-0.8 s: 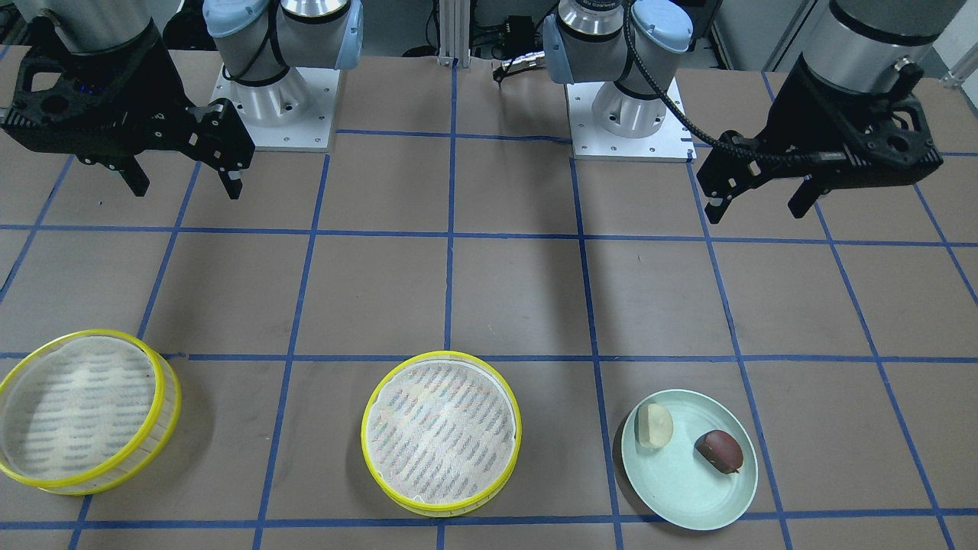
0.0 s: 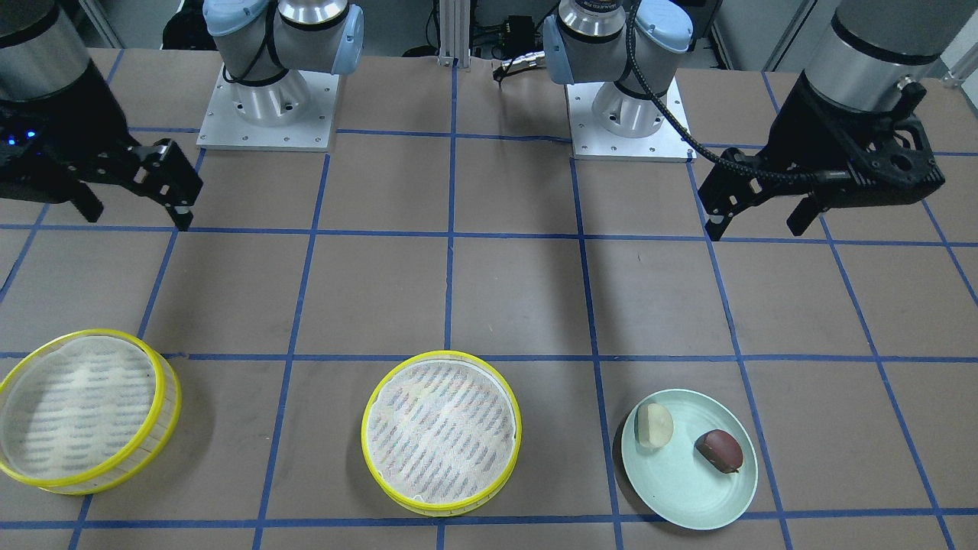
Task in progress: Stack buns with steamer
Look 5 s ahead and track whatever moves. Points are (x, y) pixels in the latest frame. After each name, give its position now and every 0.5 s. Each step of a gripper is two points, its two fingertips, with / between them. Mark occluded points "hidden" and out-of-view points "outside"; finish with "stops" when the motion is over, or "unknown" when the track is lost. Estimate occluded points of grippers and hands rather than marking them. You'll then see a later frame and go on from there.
yellow-rimmed steamer tray: (86, 411) (86, 411) (86, 411) (86, 411) (87, 408) (90, 403) (91, 396) (93, 389) (122, 385) (188, 390) (258, 396)
white bun: (654, 425) (654, 425) (654, 425) (654, 425) (659, 425) (666, 426) (568, 432) (472, 438) (479, 421) stops
robot's left gripper: (786, 234)/(712, 239) (754, 338)/(686, 342) (709, 395)/(651, 398) (682, 414)/(630, 417) (662, 421)/(638, 422) (664, 434)/(659, 434) (575, 442)/(571, 443) (473, 428)/(470, 429) (474, 418)/(443, 426) (489, 414)/(439, 427) (593, 426)/(535, 435)
robot's right gripper: (186, 224)/(104, 217) (47, 262)/outside outside (21, 397)/outside (32, 403)/outside (16, 403)/(10, 403) (1, 398)/outside (8, 381)/(1, 381) (42, 367)/(36, 367) (83, 364)/(77, 363) (176, 363)/(170, 361)

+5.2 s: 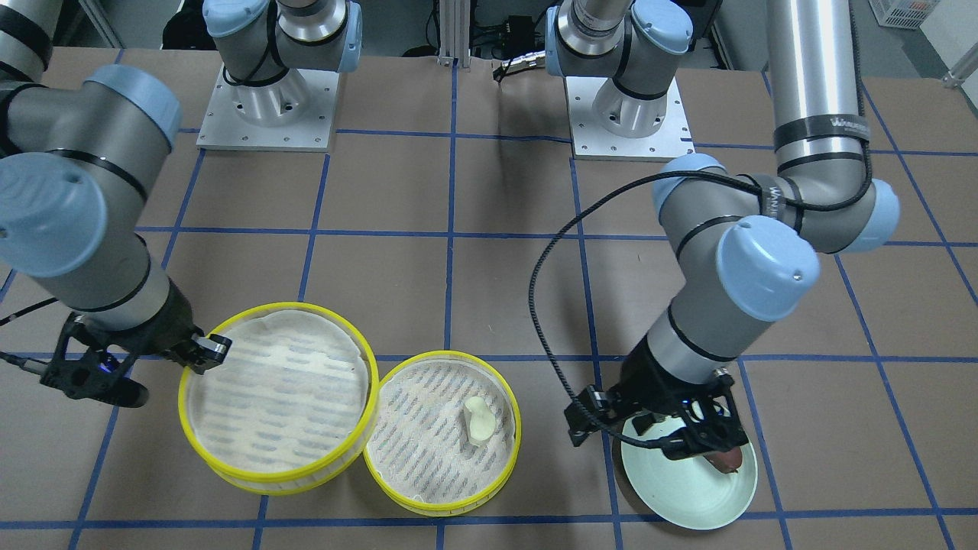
yellow-rimmed steamer tray: (280, 397) (342, 403) (404, 409) (436, 413) stops
brown bun: (720, 451) (722, 451) (723, 452) (722, 453) (716, 454) (711, 456) (672, 449) (591, 430) (509, 411) (461, 412) (432, 423)
robot's left gripper: (643, 430)/(585, 440) (741, 431)/(685, 442) (729, 440)/(679, 451) (732, 444)/(687, 455) (722, 458)/(710, 462) (721, 462)/(712, 466) (681, 457)/(676, 459) (615, 444)/(610, 447) (489, 411)/(483, 414) (462, 391)/(427, 403) (483, 381)/(424, 398)
robot's right gripper: (212, 363)/(206, 362) (326, 358)/(321, 356) (363, 371)/(358, 369) (365, 381)/(360, 379) (365, 382)/(360, 380) (366, 382)/(361, 379) (369, 387)/(361, 384) (376, 397)/(345, 386) (331, 342)/(277, 329) (240, 239)/(158, 229) (243, 184)/(162, 179)

